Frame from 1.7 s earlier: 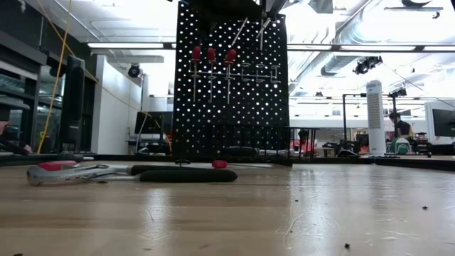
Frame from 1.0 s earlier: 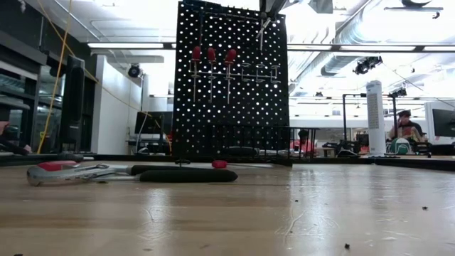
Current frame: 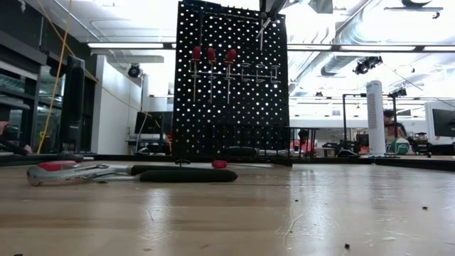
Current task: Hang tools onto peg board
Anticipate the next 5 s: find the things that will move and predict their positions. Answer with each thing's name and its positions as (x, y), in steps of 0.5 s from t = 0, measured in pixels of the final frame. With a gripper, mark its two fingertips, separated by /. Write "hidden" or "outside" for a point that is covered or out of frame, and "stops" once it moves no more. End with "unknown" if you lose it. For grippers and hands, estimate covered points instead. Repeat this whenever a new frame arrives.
red T-handle hex key: hidden hidden hidden hidden hidden (255, 23) (248, 28) (247, 43) (246, 57) (245, 68) (246, 69)
robot's left gripper: outside outside outside outside (177, 3)/(177, 3) (168, 3)/(168, 3) (169, 8)/(169, 8) (169, 10)/(169, 10) (169, 12)/(169, 12) (169, 13)/(169, 13) (145, 39)/(145, 39)
robot's right gripper: outside outside outside outside outside (252, 10)/(254, 11) (246, 21)/(248, 22) (243, 28)/(246, 28) (245, 43)/(249, 43) (237, 40)/(253, 45) (254, 12)/(269, 19)

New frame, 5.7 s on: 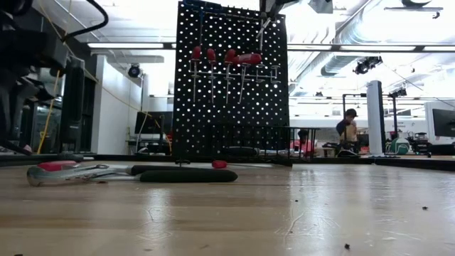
red T-handle hex key: (55, 166) (55, 166) (74, 157) (112, 138) hidden hidden hidden hidden hidden hidden (272, 27)
robot's left gripper: (3, 122)/(1, 121) (36, 150)/(20, 152) (34, 172)/(29, 174) (133, 117)/(133, 117) outside outside outside outside outside (189, 63)/(190, 55) (196, 37)/(197, 26)
robot's right gripper: outside/(274, 4) outside/(274, 10) (263, 4)/(276, 16) outside outside outside outside outside outside outside (270, 24)/(271, 24)

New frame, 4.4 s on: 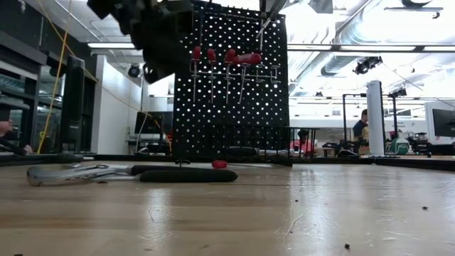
red T-handle hex key: hidden (272, 25) (272, 37) (272, 45) (275, 58) (276, 61) (275, 61) (275, 61) (275, 57) (278, 49) (280, 40)
black pegboard with wire basket: (232, 85) (232, 85) (232, 85) (232, 85) (232, 85) (232, 85) (232, 85) (232, 85) (235, 85) (241, 86) (244, 86)
robot's left gripper: (189, 61)/(190, 53) (197, 40)/(198, 30) (194, 34)/(194, 23) (194, 34)/(195, 23) (194, 34)/(195, 24) (196, 37)/(197, 27) (198, 37)/(200, 27) stops
robot's right gripper: outside (271, 19)/(272, 20) (270, 34)/(271, 34) (264, 37)/(269, 40) (261, 36)/(270, 40) (293, 18)/(297, 22) (284, 57)/(289, 55) (276, 72)/(279, 69) (281, 66)/(282, 66) (289, 55)/(289, 55) (289, 56)/(290, 56)

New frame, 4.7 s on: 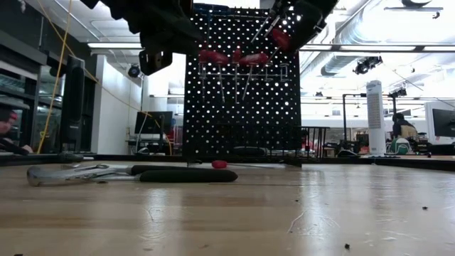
red T-handle hex key: (279, 46) (281, 36) (283, 27) hidden hidden hidden hidden (272, 6) (279, 22) (273, 28) (271, 43)
robot's left gripper: (199, 39)/(200, 29) (200, 41)/(202, 32) (200, 42)/(201, 32) (203, 19)/(203, 7) outside outside outside outside (234, 2)/(234, 2) outside outside
robot's right gripper: (287, 55)/(288, 55) (291, 55)/(292, 55) (296, 35)/(296, 36) (316, 27)/(316, 28) outside outside outside outside (287, 18)/(288, 19) (281, 25)/(282, 26) (279, 42)/(282, 43)

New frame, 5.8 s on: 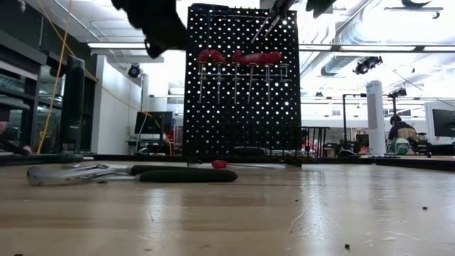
red T-handle hex key: (229, 164) (229, 164) (229, 164) (230, 164) (237, 166) (251, 171) (257, 174) (256, 175) (256, 175) (334, 172) (420, 168)
robot's left gripper: (196, 35)/(196, 35) (220, 115)/(220, 115) (224, 131)/(224, 131) (225, 144)/(225, 144) (225, 163)/(225, 163) (236, 159)/(236, 159) (260, 140)/(260, 140) (254, 109)/(254, 109) (245, 139)/(246, 138) (239, 167)/(242, 169) (232, 167)/(232, 167)
robot's right gripper: (306, 15)/(312, 21) outside/(332, 2) outside outside outside outside (296, 50)/(305, 68) (315, 75)/(323, 94) (324, 71)/(331, 92) (331, 67)/(339, 91) (333, 59)/(341, 85)

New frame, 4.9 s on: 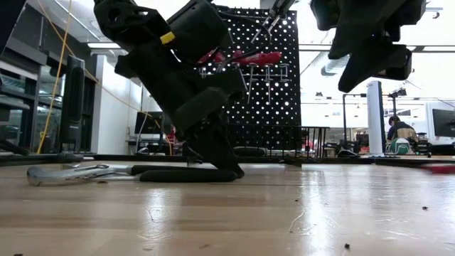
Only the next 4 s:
red T-handle hex key: (438, 169) (348, 164) (312, 163) stops
robot's left gripper: (233, 174)/(233, 174) (230, 156)/(230, 156) (217, 153)/(217, 153) (168, 117)/(168, 117) (157, 79)/(157, 79) stops
robot's right gripper: (334, 63)/(342, 89) (332, 58)/(339, 84) (338, 60)/(350, 73) (353, 82)/(354, 83) (332, 130)/(332, 130) (313, 148)/(313, 148) (325, 167)/(325, 167) (370, 168)/(370, 168) (319, 144)/(319, 144)

